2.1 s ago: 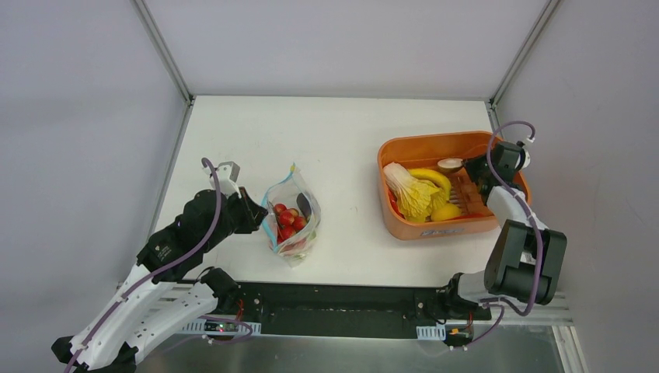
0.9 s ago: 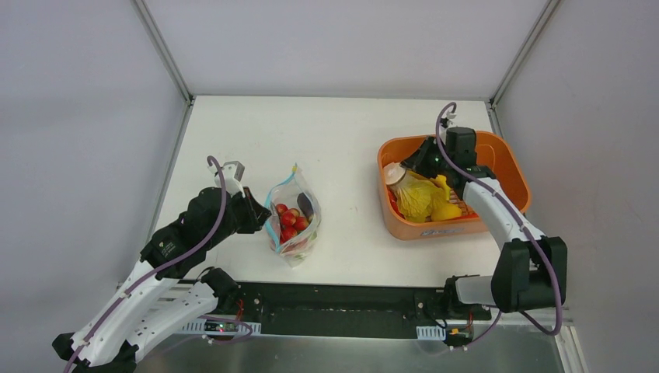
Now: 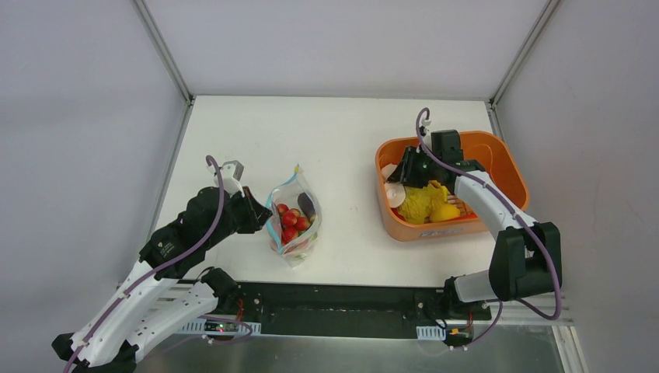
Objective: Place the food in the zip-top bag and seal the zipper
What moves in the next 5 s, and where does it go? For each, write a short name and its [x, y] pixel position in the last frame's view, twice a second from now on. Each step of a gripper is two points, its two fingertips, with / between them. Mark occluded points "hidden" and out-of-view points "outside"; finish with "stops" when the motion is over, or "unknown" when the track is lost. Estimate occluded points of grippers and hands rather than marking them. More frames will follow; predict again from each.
robot's right gripper: [389, 179]/[395, 181] [388, 188]/[400, 191] [395, 191]/[399, 192] [392, 197]/[403, 199] [395, 199]/[396, 199] [405, 179]/[405, 179] [394, 184]/[407, 186] [387, 199]/[400, 202] [396, 188]/[397, 188] [390, 187]/[404, 190] [386, 175]/[399, 178]

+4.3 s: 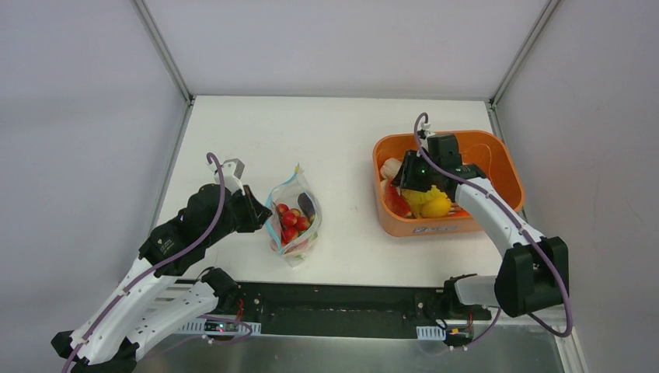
clear zip-top bag with food: [295, 217] [295, 217] [295, 217] [295, 217] [295, 217] [295, 217] [295, 217] [291, 216] [283, 213] stops
toy mushroom with brown cap: [387, 190] [389, 191] [393, 191] [401, 190] stops
yellow and white napa cabbage: [412, 186] [412, 186] [415, 185] [431, 182] [433, 185] [433, 184] [431, 182] [434, 180] [440, 178] [445, 178] [447, 181]
yellow lemon: [436, 207] [436, 207] [438, 206] [454, 201] [454, 201] [454, 201] [454, 200] hidden hidden hidden hidden
robot's left gripper: [272, 210]/[272, 210] [272, 210]/[272, 210] [272, 210]/[272, 210] [272, 210]/[272, 210] [271, 211]/[271, 211] [271, 210]/[271, 210] [270, 210]/[270, 210] [273, 209]/[273, 209] [260, 209]/[261, 209] [244, 208]/[244, 208] [244, 204]/[244, 204]
robot's right gripper: [393, 183]/[401, 185] [389, 177]/[403, 180] [390, 176]/[402, 180] [413, 163]/[426, 170] [385, 169]/[398, 174] [391, 179]/[392, 180] [407, 156]/[407, 156] [398, 169]/[410, 175] [425, 162]/[440, 172] [404, 166]/[418, 175] [394, 163]/[410, 172]

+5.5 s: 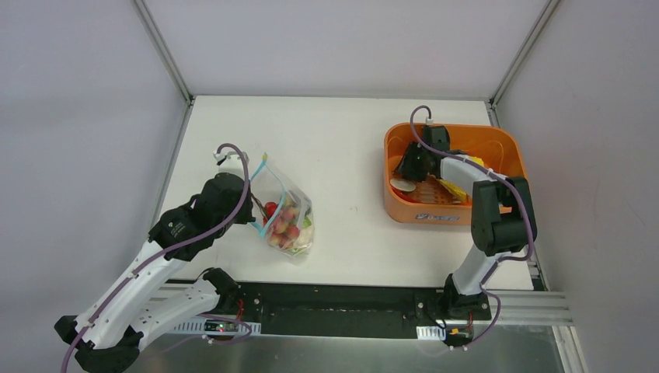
clear zip-top bag with food: [281, 210] [282, 210] [283, 211] [284, 212] [282, 210] [282, 209] [282, 209] [284, 210] [287, 211] [292, 211] [297, 211]
orange plastic basket: [455, 173] [456, 174] [451, 177] [420, 191] [415, 193] [418, 187] [418, 186] [414, 182] stops
toy mushroom with brown cap: [403, 184] [403, 184] [398, 186] [370, 195] [370, 196] [381, 190] [378, 190] [380, 185] [379, 180] [372, 167] [321, 183]
yellow and white napa cabbage: [448, 179] [443, 176] [442, 177] [426, 181] [414, 196] [423, 190] [422, 191] [424, 181] stops
yellow banana: [470, 165] hidden hidden [445, 176] hidden hidden hidden [444, 171] [443, 170] hidden hidden
watermelon slice: [407, 196] [407, 196] [403, 199] [382, 217] [381, 215] [383, 208] [383, 207] [380, 200] stops
red-orange toy carrot: [463, 203] [465, 203] [458, 206] [419, 222] [420, 224] [422, 217] [420, 215] [417, 211] [415, 208] [415, 208] hidden
green bell pepper: hidden hidden hidden hidden [454, 218] [454, 212] [452, 211] [446, 207] [446, 206] [446, 206] [448, 201]
robot's left gripper: [252, 202]/[252, 202] [253, 202]/[253, 203] [253, 203]/[253, 203] [253, 202]/[253, 202] [258, 201]/[258, 201] [260, 201]/[260, 201] [259, 202]/[259, 202] [264, 205]/[264, 205] [265, 206]/[265, 206] [268, 202]/[268, 202] [277, 201]/[277, 201]
robot's right gripper: [395, 172]/[402, 175] [408, 155]/[408, 155] [395, 173]/[404, 177] [356, 216]/[366, 217] [372, 179]/[386, 181] [374, 180]/[390, 185] [363, 184]/[382, 187] [368, 182]/[379, 182] [369, 178]/[375, 178] [368, 162]/[374, 163] [322, 186]/[326, 184]

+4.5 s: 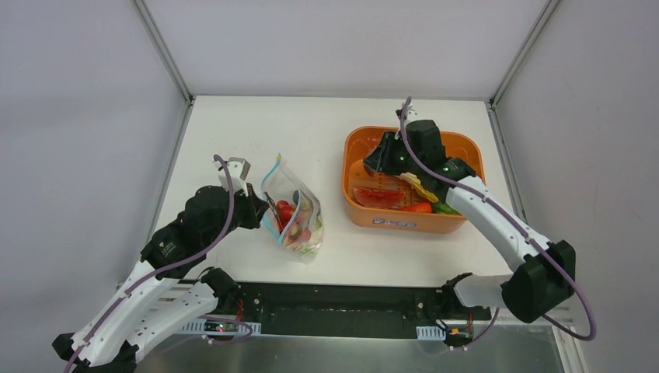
toy mushroom with brown cap: [372, 166] [317, 184] [291, 193] [294, 193] [295, 192] [297, 190] [295, 189] [293, 189] stops
red-orange toy carrot: [415, 208] hidden hidden hidden hidden hidden hidden hidden hidden [412, 208] [394, 202]
green bell pepper: [446, 206] [448, 201] [449, 199] [449, 199] [449, 199] [449, 199] [449, 199] [448, 200] [447, 202] [443, 204] [428, 202]
robot's right gripper: [366, 161]/[373, 162] [317, 190]/[321, 187] [287, 204]/[293, 200] [295, 196]/[308, 187] [292, 201]/[309, 190] [327, 189]/[341, 183] [328, 201]/[334, 199] [312, 211]/[320, 208] [390, 165]/[409, 169] [424, 178]/[451, 191] [391, 190]/[414, 199]

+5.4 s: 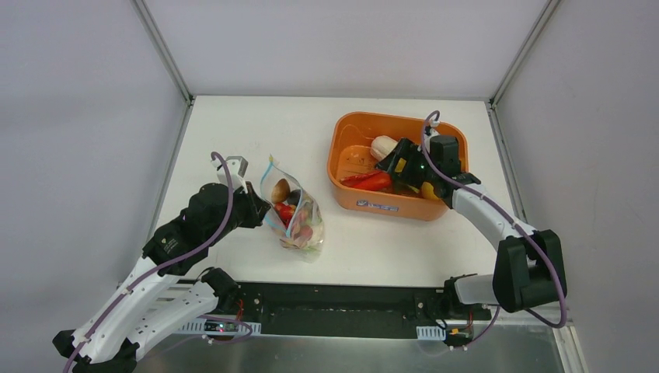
orange plastic basket: [397, 166] [396, 175] [395, 183] [394, 189] stops
toy mushroom with brown cap: [280, 191] [280, 191] [279, 191] [277, 193] [271, 197] [267, 199] stops
yellow and white napa cabbage: [404, 162] [403, 169] [403, 176] [404, 181] [406, 183] [409, 184] stops
yellow lemon: [431, 191] [432, 199] [433, 207] [434, 212] stops
watermelon slice: [361, 179] [361, 188] [360, 196] [360, 201] [362, 200] [367, 197] [369, 196] [381, 200] [376, 202] stops
red-orange toy carrot: [373, 182] [374, 195] [376, 207] [377, 214] [378, 213] [381, 211] stops
green bell pepper: [410, 189] [411, 200] [411, 211] [411, 217] [410, 215] [413, 213] [414, 212] [416, 212] [416, 212] [416, 212] [422, 222]
robot's right gripper: [376, 165]/[395, 175] [378, 166]/[397, 175] [368, 216]/[386, 217] [367, 180]/[385, 182] [350, 176]/[369, 177] [364, 168]/[387, 169] [345, 187]/[367, 182] [357, 197]/[369, 193] [355, 181]/[355, 181] [357, 182]/[377, 179] [369, 218]/[391, 213]

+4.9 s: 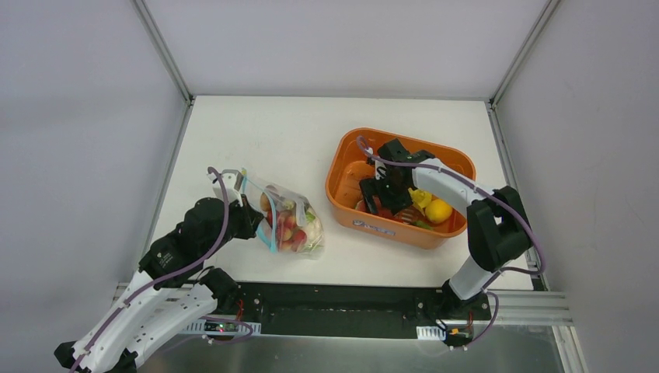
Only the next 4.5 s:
toy mushroom with brown cap: [267, 202] [268, 201] [273, 197] [272, 197] [272, 197] [272, 197] [272, 197] [275, 194] [287, 194] [295, 195]
yellow lemon: [438, 211] [436, 211] [436, 210] [435, 210] [431, 210] [424, 206] stops
watermelon slice: [375, 206] [366, 205] [362, 205] [362, 204] [353, 199] [345, 194] [350, 165] [356, 150] [333, 164] [311, 184]
red-orange toy carrot: [384, 214] hidden hidden hidden hidden [397, 217] stops
robot's left gripper: [263, 213]/[263, 213] [263, 214]/[263, 214] [265, 211]/[265, 211] [268, 212]/[268, 212] [268, 212]/[268, 212] [267, 212]/[267, 212] [267, 212]/[267, 212] [267, 212]/[267, 212] [270, 205]/[270, 205] [273, 201]/[273, 201]
robot's right gripper: [369, 219]/[391, 213] [373, 212]/[376, 211] [370, 180]/[371, 180] [358, 213]/[383, 209] [358, 213]/[375, 208] [365, 206]/[366, 206] [367, 180]/[369, 180] [372, 168]/[374, 168] [354, 170]/[355, 170] [343, 202]/[345, 201]

